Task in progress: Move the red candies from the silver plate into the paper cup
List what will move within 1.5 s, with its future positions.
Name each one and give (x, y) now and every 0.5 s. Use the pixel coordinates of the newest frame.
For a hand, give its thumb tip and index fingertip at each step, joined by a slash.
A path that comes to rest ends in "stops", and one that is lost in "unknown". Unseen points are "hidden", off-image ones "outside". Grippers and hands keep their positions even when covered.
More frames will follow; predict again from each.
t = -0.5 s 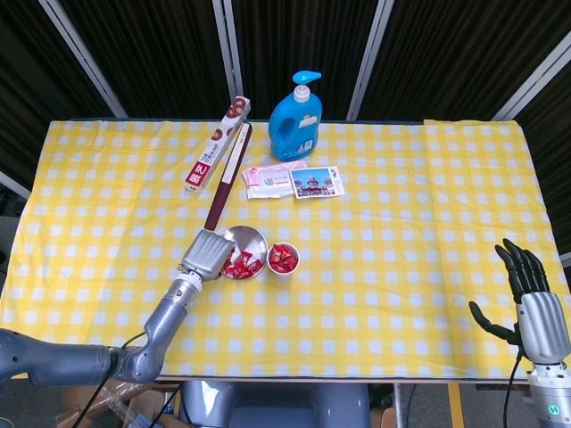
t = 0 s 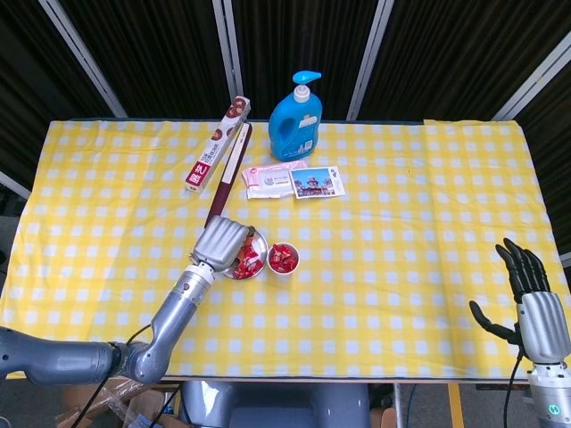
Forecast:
red wrapped candy: (247, 247) (290, 259) stops
left robot hand: (241, 255)/(250, 239) (282, 265)/(292, 248) (271, 260)/(287, 232) (207, 254)/(218, 207)

